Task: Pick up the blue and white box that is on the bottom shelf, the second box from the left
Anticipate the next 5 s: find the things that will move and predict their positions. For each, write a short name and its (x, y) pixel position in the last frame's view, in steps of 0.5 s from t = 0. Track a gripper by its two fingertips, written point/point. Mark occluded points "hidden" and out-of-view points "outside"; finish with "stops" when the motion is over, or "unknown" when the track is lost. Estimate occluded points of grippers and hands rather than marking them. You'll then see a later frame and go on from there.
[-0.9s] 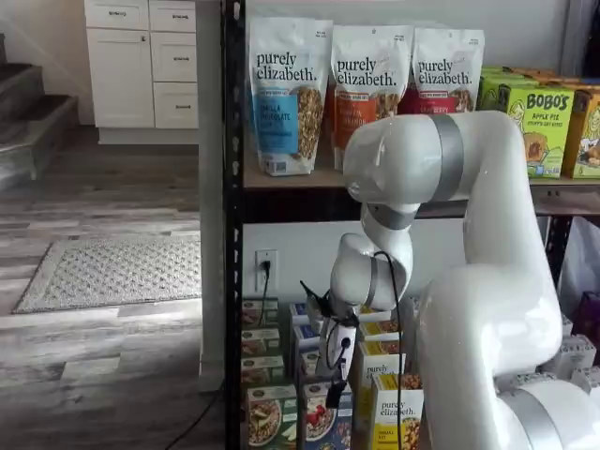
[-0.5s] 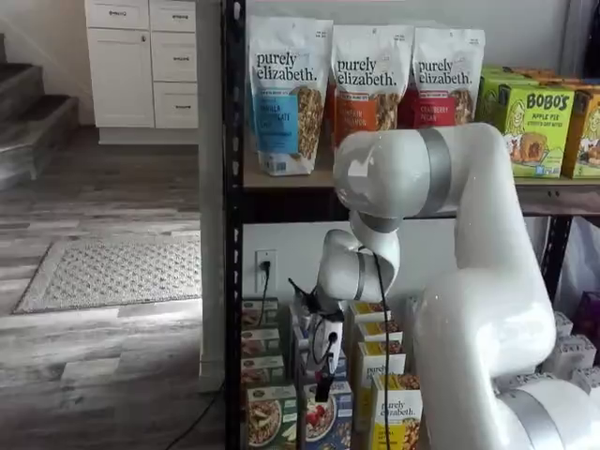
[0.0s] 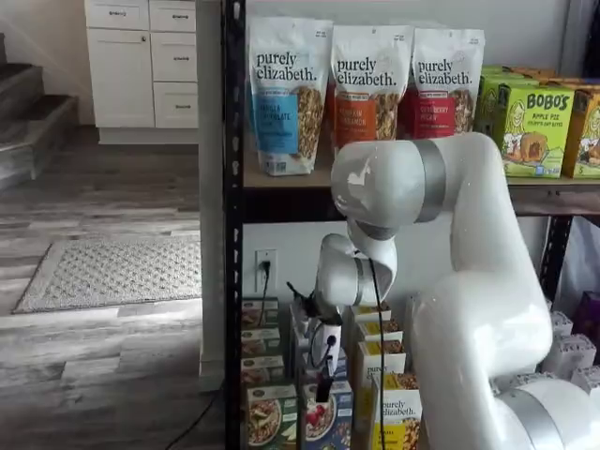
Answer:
robot gripper: (322, 402)/(327, 391) (327, 405)/(332, 394) (332, 405)/(336, 395) (330, 412)/(335, 400) (329, 416)/(334, 405) (329, 418)/(334, 407) (328, 417)/(333, 407) (329, 416)/(333, 408) (329, 415)/(333, 408) (331, 418)/(334, 410) (333, 423)/(337, 416)

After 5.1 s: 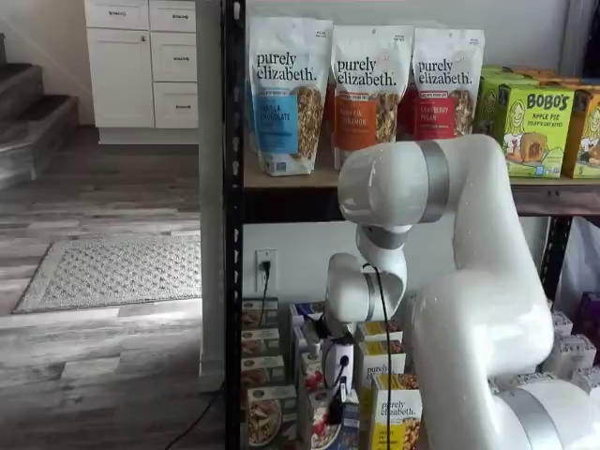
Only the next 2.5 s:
blue and white cereal box: (334, 427) (337, 436) (343, 437) (348, 436) (351, 413) (352, 392)
robot gripper: (334, 425)/(337, 417) (338, 437)/(342, 428) (344, 435)/(348, 427) (350, 430)/(353, 422) (354, 399)/(358, 392) (358, 367)/(362, 360)

